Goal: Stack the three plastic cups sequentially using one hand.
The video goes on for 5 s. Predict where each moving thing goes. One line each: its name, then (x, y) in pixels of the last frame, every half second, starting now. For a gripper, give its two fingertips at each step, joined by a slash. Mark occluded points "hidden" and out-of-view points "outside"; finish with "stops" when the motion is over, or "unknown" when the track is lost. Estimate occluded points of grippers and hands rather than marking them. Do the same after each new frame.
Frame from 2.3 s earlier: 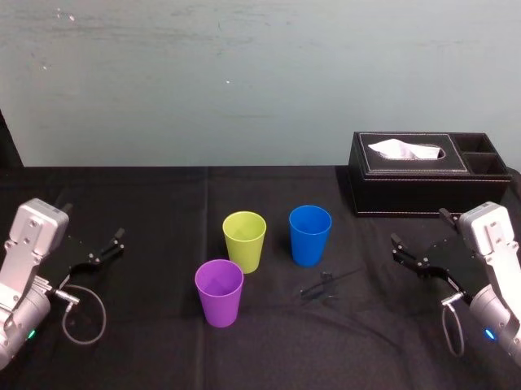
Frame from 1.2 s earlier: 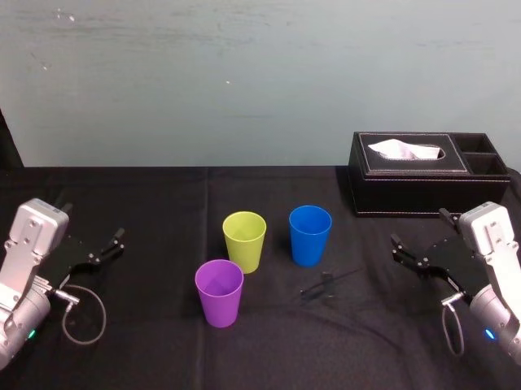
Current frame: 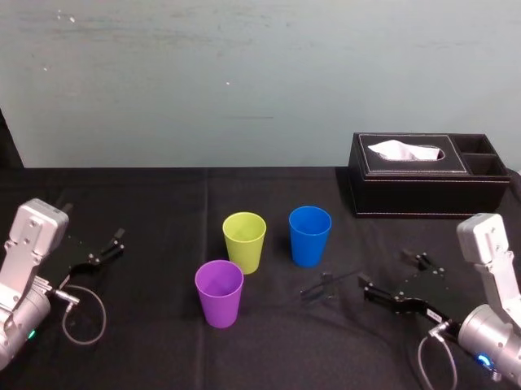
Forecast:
blue plastic cup: (309, 235) (309, 235) (309, 235) (309, 235) (309, 235) (309, 235) (309, 235) (309, 235) (309, 235) (308, 231) (302, 210)
robot's right gripper: (361, 275)/(400, 254) (331, 276)/(368, 254) (308, 265)/(345, 243) (298, 257)/(336, 236) (294, 251)/(331, 230) (289, 246)/(326, 227) (288, 245)/(325, 226) (286, 241)/(323, 223) (287, 241)/(322, 223) (291, 238)/(317, 225) (291, 226)/(318, 212)

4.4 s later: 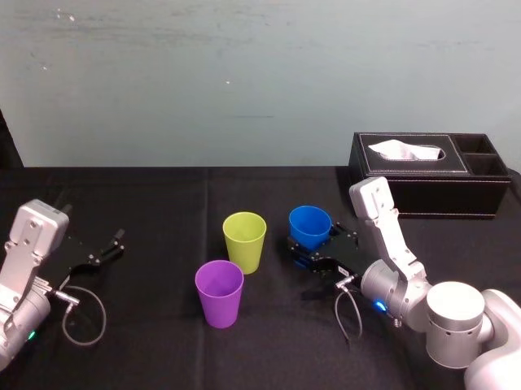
blue plastic cup: (309, 235) (303, 214) (296, 193) (277, 191) (257, 189) (245, 190) (245, 195) (244, 200) (241, 204) (244, 229) (245, 236)
robot's right gripper: (290, 238)/(317, 225) (292, 232)/(318, 218) (275, 193)/(302, 179) (244, 183)/(272, 168) (230, 191)/(257, 175) (225, 198)/(251, 180) (228, 200)/(254, 182) (225, 206)/(251, 188) (222, 211)/(248, 194) (218, 214)/(253, 190) (219, 214)/(254, 190)

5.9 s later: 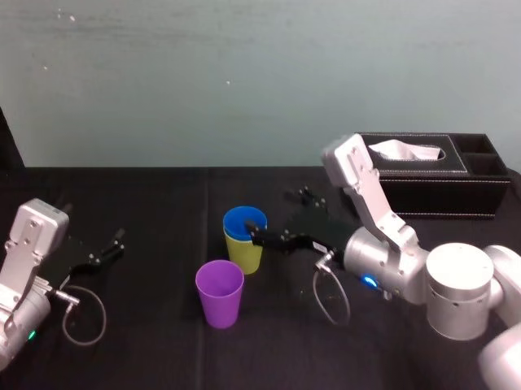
robot's right gripper: (247, 223)/(284, 194) (259, 283)/(291, 249) (244, 324)/(274, 285) (224, 330)/(255, 292) (219, 328)/(250, 291) (211, 324)/(242, 287) (207, 322)/(239, 287) (205, 319)/(237, 285) (208, 316)/(241, 283) (209, 307)/(242, 276) (206, 305)/(239, 275)

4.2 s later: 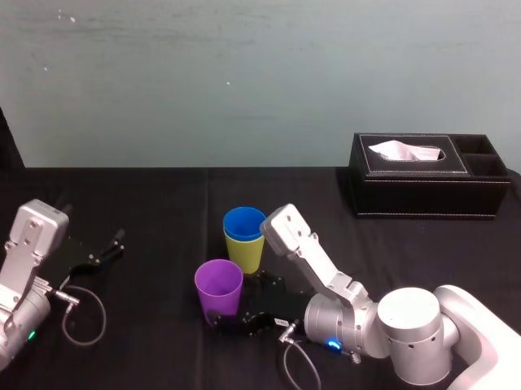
purple plastic cup: (219, 291) (220, 288) (221, 286) (221, 286) (221, 286) (220, 280) (220, 269) (220, 258) (220, 224) (234, 188) (247, 191)
robot's right gripper: (209, 313)/(242, 281) (208, 305)/(241, 274) (204, 306)/(237, 275) (201, 306)/(234, 275) (200, 305)/(233, 275) (204, 301)/(228, 279) (205, 300)/(228, 278) (203, 279)/(227, 256) (201, 242)/(226, 220) (214, 202)/(240, 183) (228, 204)/(255, 187)

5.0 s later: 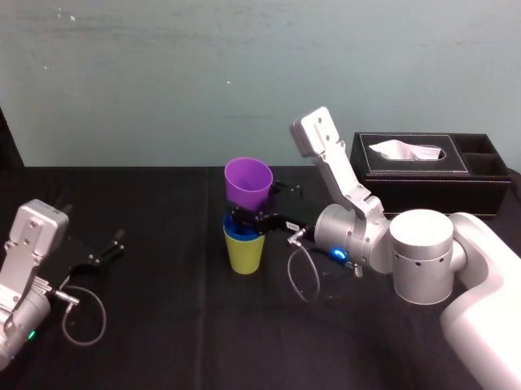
purple plastic cup: (247, 191) (246, 195) (245, 199) (246, 214) (245, 231) stops
robot's right gripper: (228, 204)/(255, 187) (227, 210)/(252, 193) (227, 213)/(253, 196) (227, 216)/(254, 198) (222, 219)/(259, 195) (243, 190)/(283, 169) (305, 202)/(350, 193) (318, 225)/(365, 216) stops

